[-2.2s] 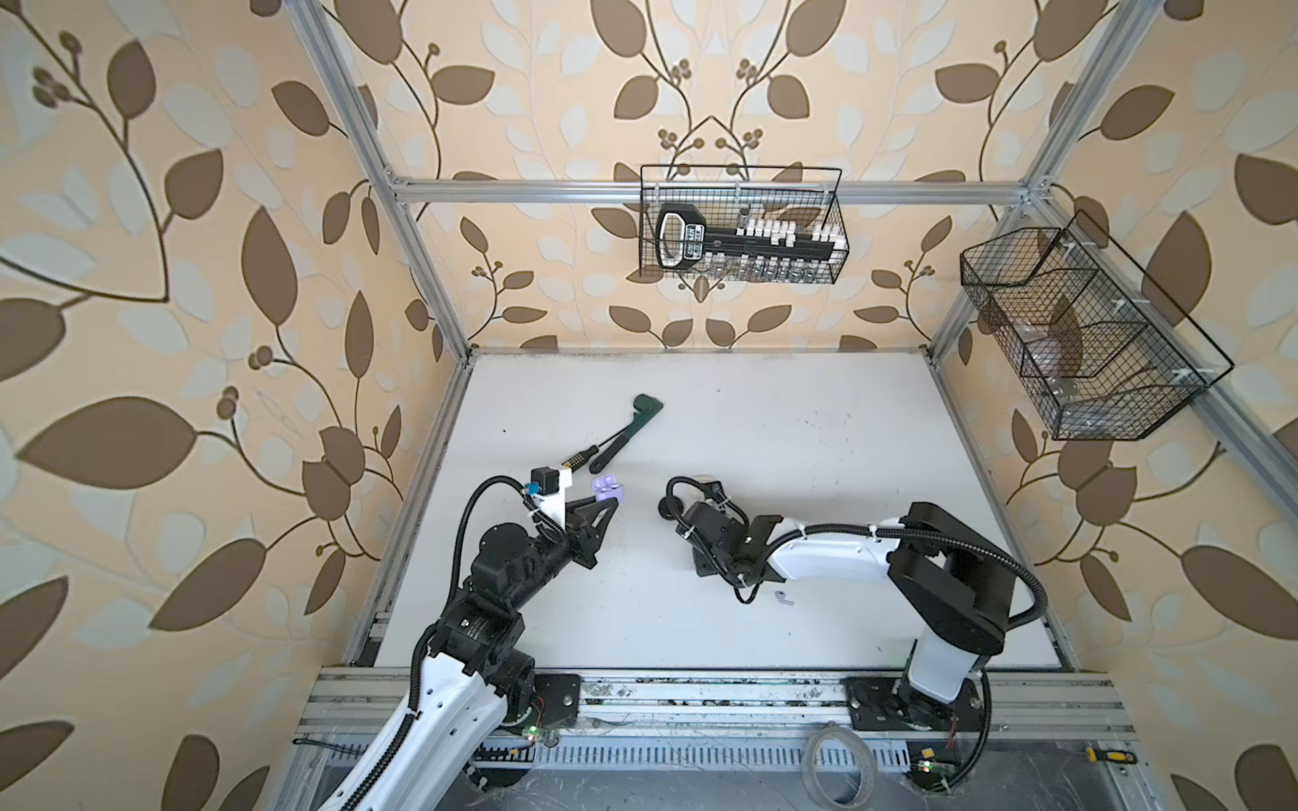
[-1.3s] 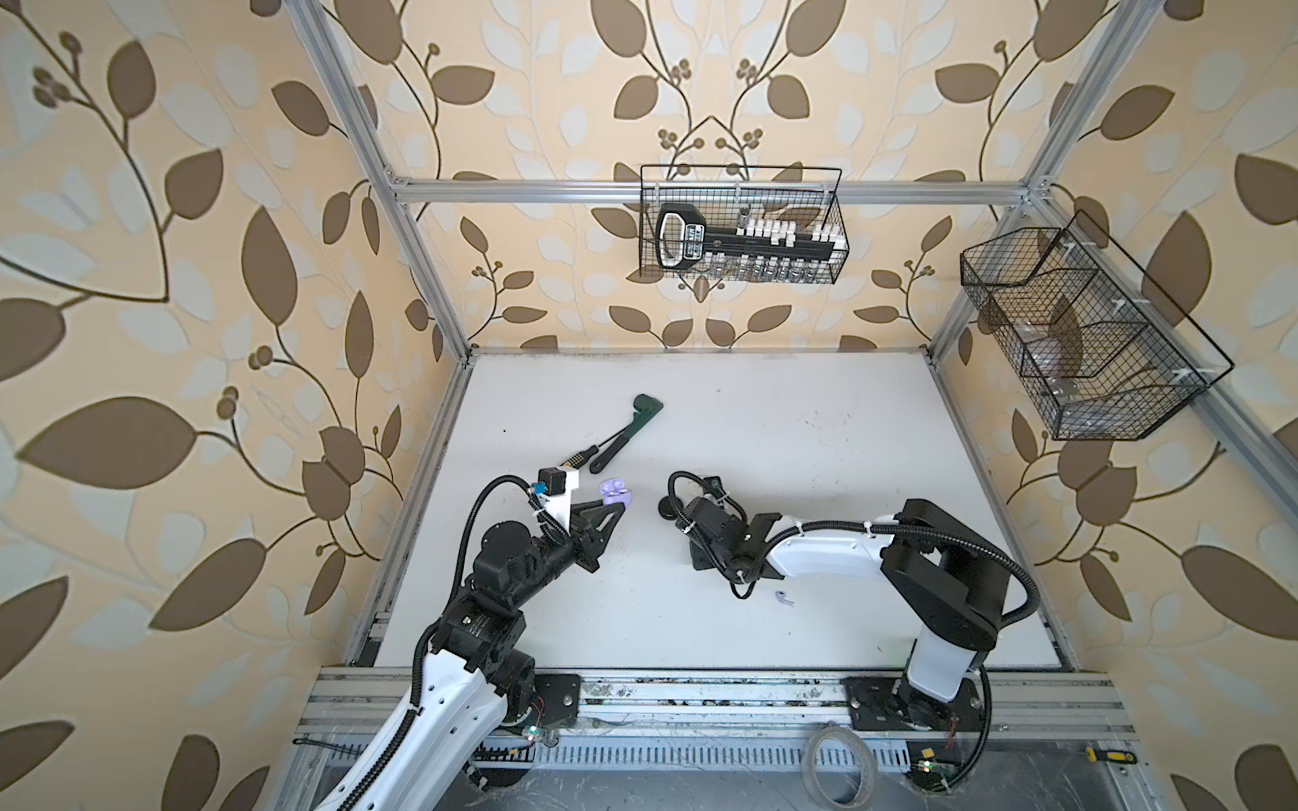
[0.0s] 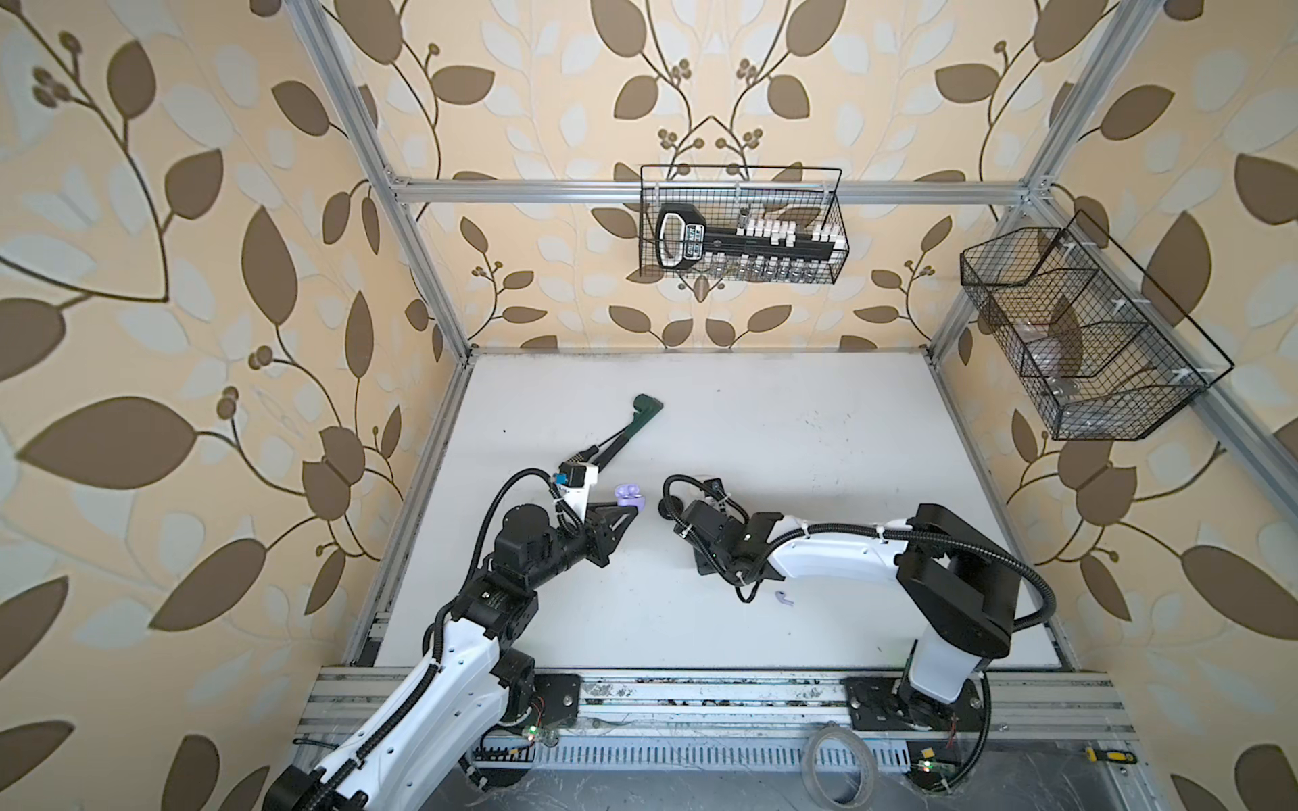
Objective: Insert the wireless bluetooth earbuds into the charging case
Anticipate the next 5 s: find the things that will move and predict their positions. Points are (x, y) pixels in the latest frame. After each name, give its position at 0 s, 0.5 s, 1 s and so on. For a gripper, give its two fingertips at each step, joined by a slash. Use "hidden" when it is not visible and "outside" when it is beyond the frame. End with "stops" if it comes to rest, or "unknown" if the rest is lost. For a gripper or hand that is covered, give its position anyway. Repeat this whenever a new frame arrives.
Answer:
purple charging case: (629, 495) (657, 511) (679, 527) hidden (696, 529) (694, 527) (692, 525) (692, 525) (692, 525) (692, 525) hidden
robot's left gripper: (629, 506)/(634, 509) (656, 522)/(661, 525) (679, 539)/(684, 543) (691, 542)/(696, 547) stops
robot's right gripper: (712, 545)/(717, 544) (726, 525)/(731, 524) (733, 513)/(738, 513) (728, 515)/(732, 515) (710, 517)/(714, 517) (699, 519)/(704, 518) stops

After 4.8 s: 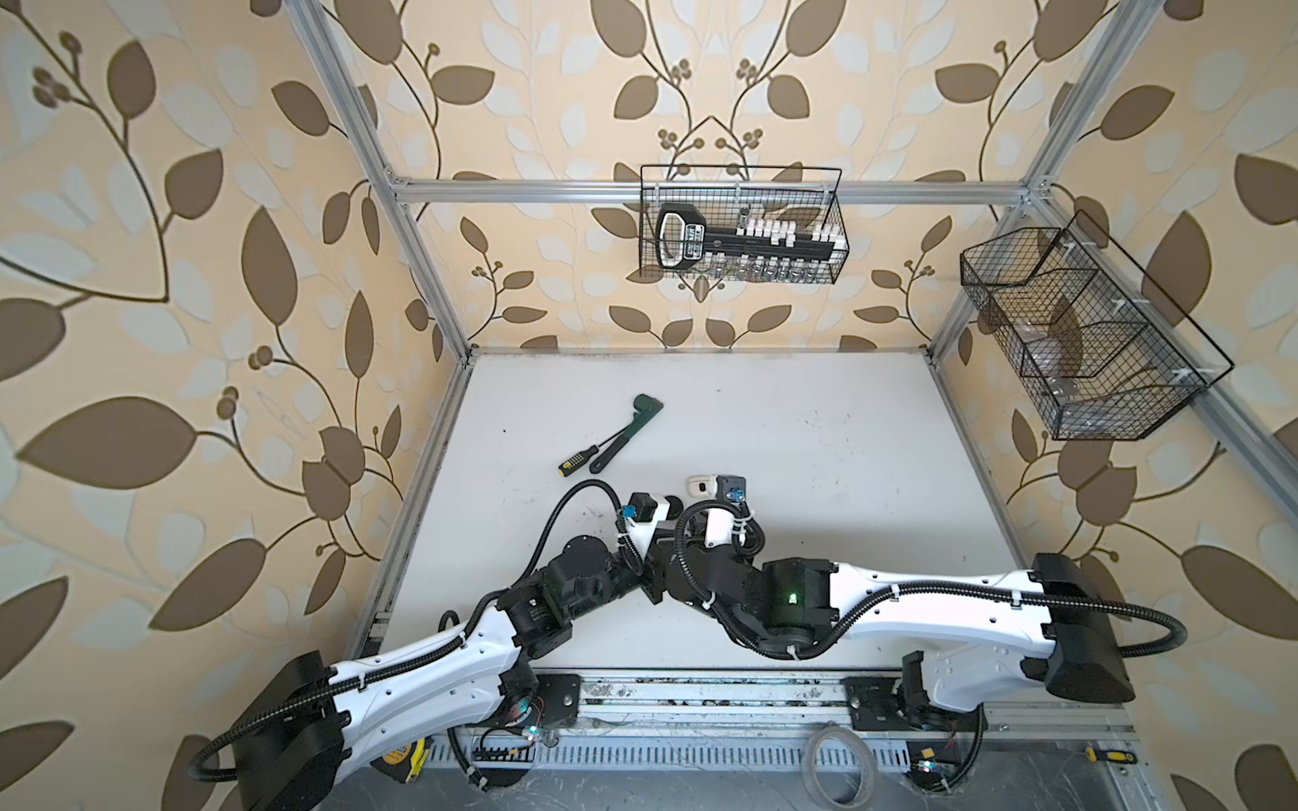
purple charging case: hidden hidden (688, 521) (686, 518) (621, 473) (608, 472) stops
robot's left gripper: (692, 535)/(697, 541) (691, 534)/(695, 539) (688, 535)/(693, 540) (685, 529)/(690, 534) (629, 484)/(635, 487) (615, 485)/(620, 488) stops
robot's right gripper: (694, 514)/(698, 514) (694, 516)/(698, 516) (693, 524)/(695, 524) (699, 531)/(705, 530) (731, 515)/(759, 513) (700, 555)/(732, 548) (704, 561)/(731, 555) (721, 568)/(746, 563) (727, 570)/(750, 565) (740, 559)/(762, 555) (727, 549)/(748, 545)

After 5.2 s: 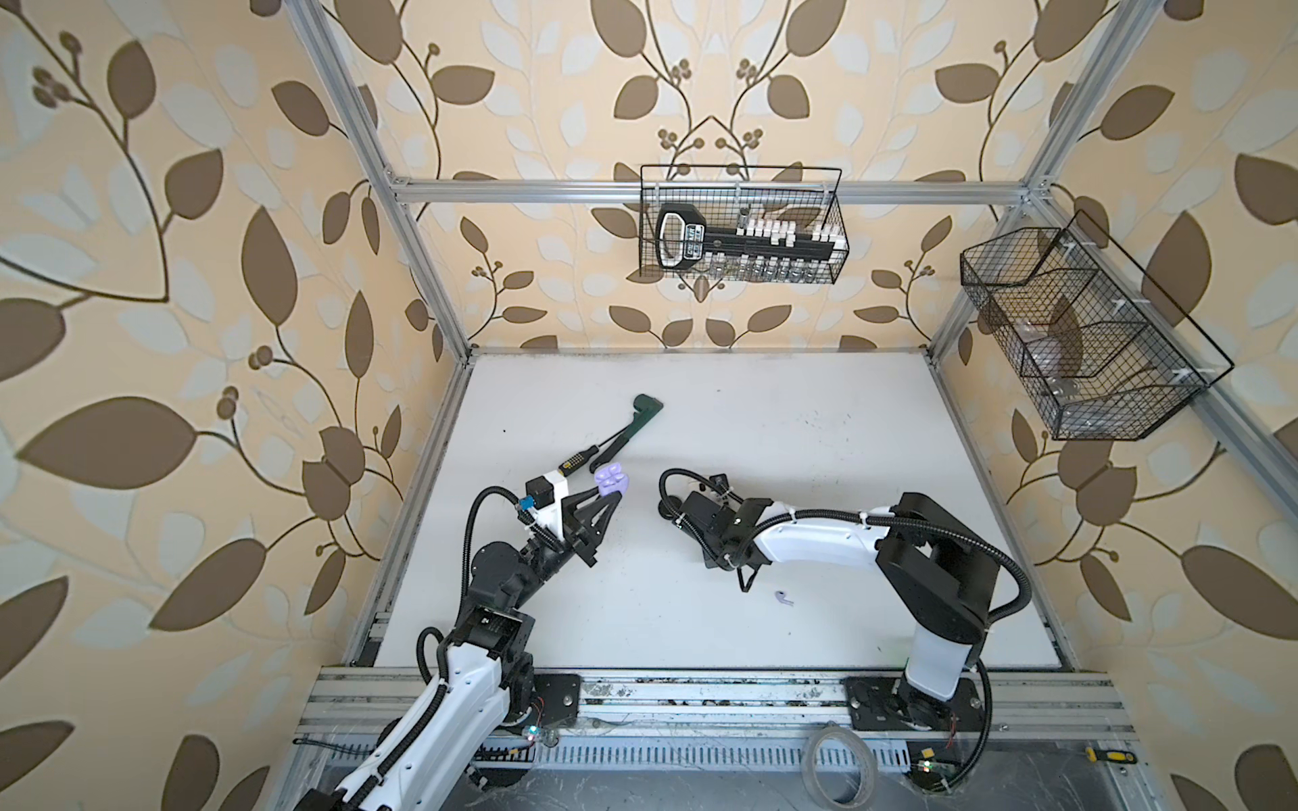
purple charging case: (609, 478) (609, 478) (609, 479) (609, 481) (609, 481) (609, 481) (609, 481) (612, 483) (623, 491) (664, 521) (703, 538)
robot's left gripper: (611, 487)/(616, 492) (610, 488)/(616, 492) (610, 488)/(615, 492) (609, 489)/(614, 493) (608, 489)/(614, 494) (610, 490)/(615, 494) (610, 490)/(615, 494) (609, 490)/(615, 494) (619, 496)/(624, 500) (663, 535)/(668, 539) (710, 550)/(714, 555)
robot's right gripper: (719, 544)/(740, 540) (710, 546)/(735, 540) (728, 545)/(746, 540) (732, 568)/(751, 562) (706, 559)/(728, 549) (711, 565)/(727, 557) (714, 556)/(726, 550) (717, 550)/(726, 547) (718, 553)/(725, 550) (740, 559)/(744, 557) (748, 536)/(753, 535)

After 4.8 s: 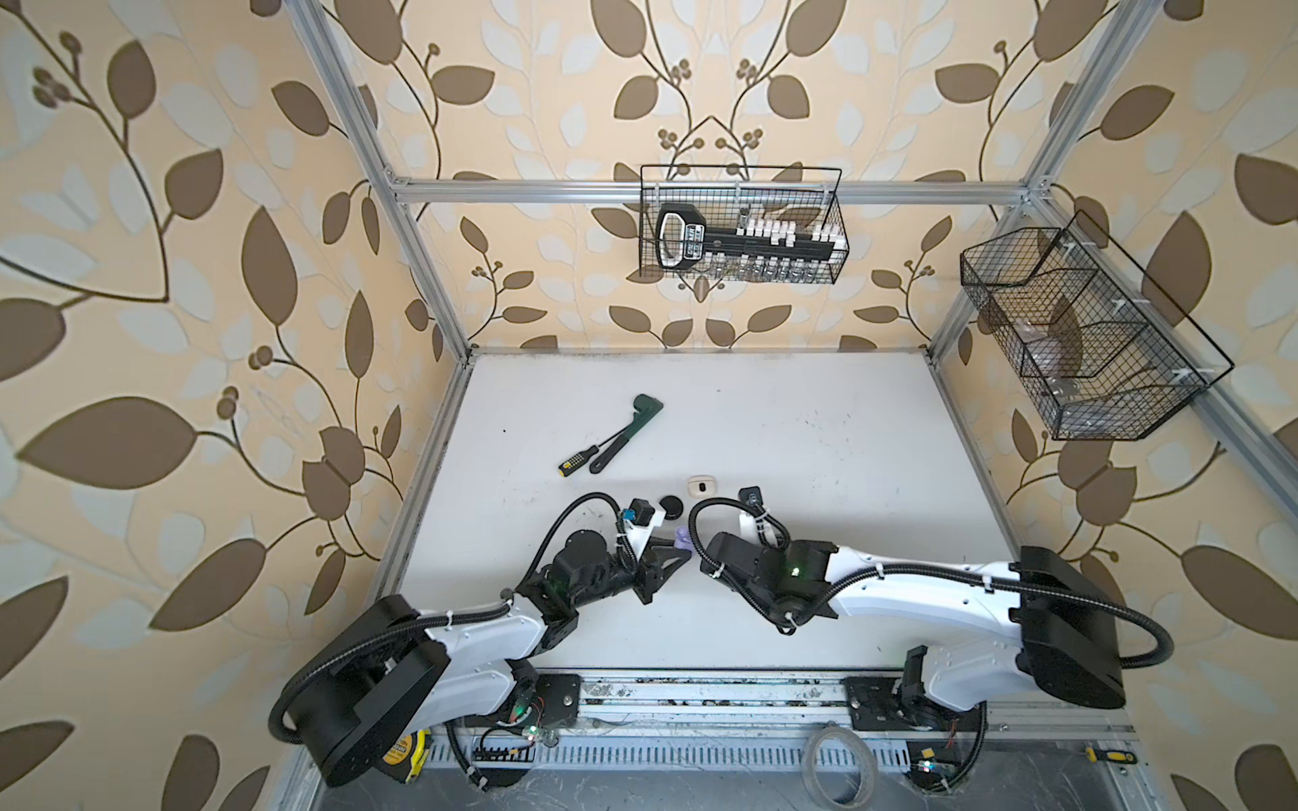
purple charging case: (685, 537) (724, 539) (726, 539) (724, 539) hidden hidden hidden hidden (726, 544) stops
robot's left gripper: (684, 547)/(688, 552) (728, 551)/(731, 556) (731, 552)/(735, 558) (730, 546)/(734, 552) (728, 545)/(732, 551) (724, 544)/(728, 550) (722, 543)/(726, 548) (722, 534)/(726, 541) (723, 554)/(726, 562) stops
robot's right gripper: (747, 545)/(752, 545) (741, 529)/(746, 528) (735, 528)/(739, 527) (731, 528)/(734, 528) (729, 529)/(733, 529) (725, 533)/(729, 533) (716, 537)/(733, 535) (719, 537)/(753, 531) (724, 549)/(746, 537) (709, 551)/(735, 537) (720, 547)/(744, 537)

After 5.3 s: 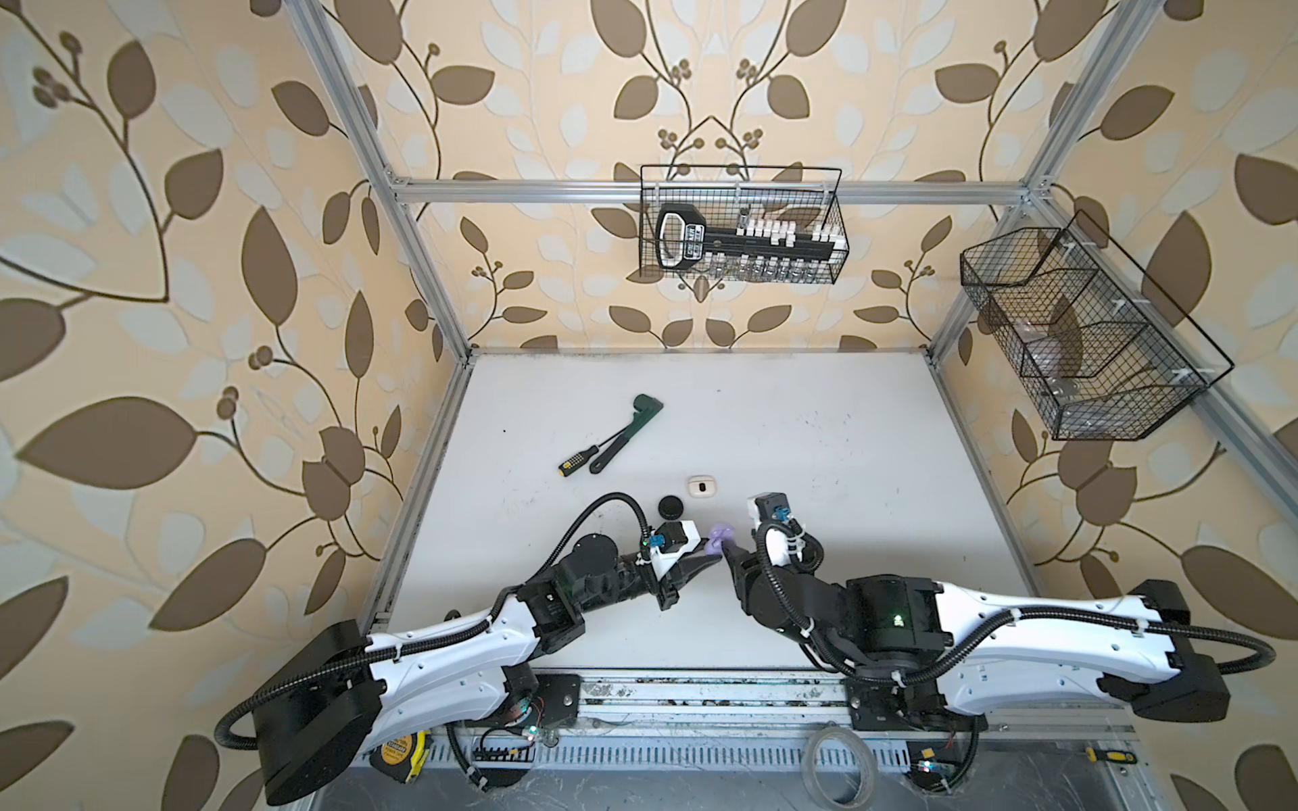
purple charging case: (718, 539) (679, 494) (657, 470) (651, 475) (653, 482) (661, 498) (665, 496) (662, 494) (656, 488) (641, 474) (642, 476)
purple earbud: hidden (675, 498) (651, 474) (645, 481) (647, 486) (655, 502) (658, 500) (656, 498) (650, 492) (635, 478) (636, 480)
robot's left gripper: (715, 544)/(718, 552) (672, 501)/(677, 507) (655, 484)/(659, 488) (651, 488)/(656, 492) (649, 487)/(654, 491) (661, 511)/(666, 516) (663, 505)/(668, 510) (662, 505)/(666, 510) (653, 489)/(658, 493) stops
robot's right gripper: (724, 545)/(752, 535) (790, 589)/(817, 585) (772, 606)/(800, 601) (770, 604)/(793, 599) (760, 613)/(779, 608) (767, 596)/(788, 592) stops

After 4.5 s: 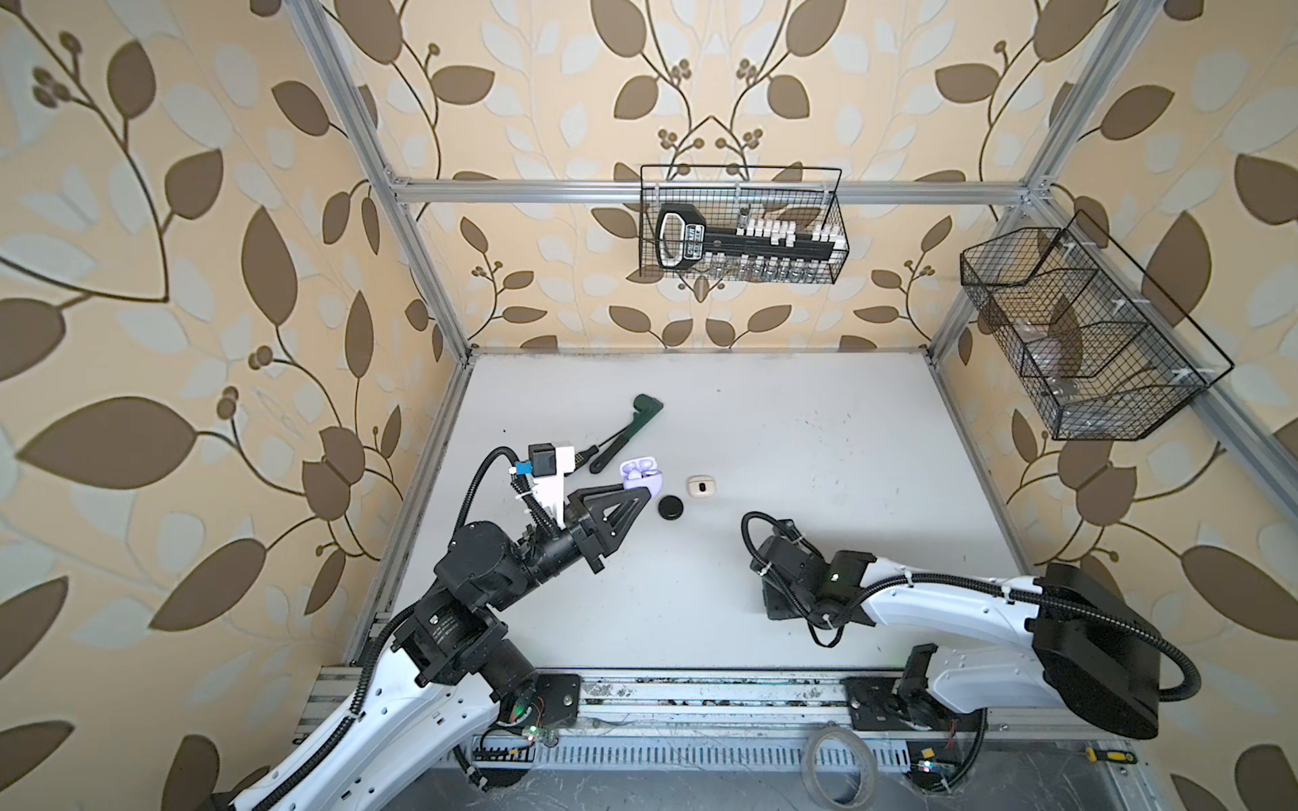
purple charging case: (641, 474) (642, 476) (659, 490) (669, 493) (672, 498) (673, 505) (684, 505) stops
purple earbud: (635, 478) (636, 480) (653, 494) (663, 498) (666, 502) (667, 509) (677, 509) stops
robot's left gripper: (643, 487)/(647, 490) (644, 486)/(649, 489) (659, 496)/(664, 499) (669, 505)/(674, 508) (669, 508)/(673, 513) (672, 515)/(677, 521) (681, 514)/(685, 520) stops
robot's right gripper: (773, 597)/(784, 595) (768, 596)/(779, 595) (770, 603)/(781, 601) (767, 596)/(776, 596) (771, 594)/(778, 594) (763, 541)/(768, 543) (732, 513)/(735, 514) (705, 491)/(707, 491) (702, 493)/(704, 494) (689, 501)/(691, 502) (699, 497)/(701, 498)

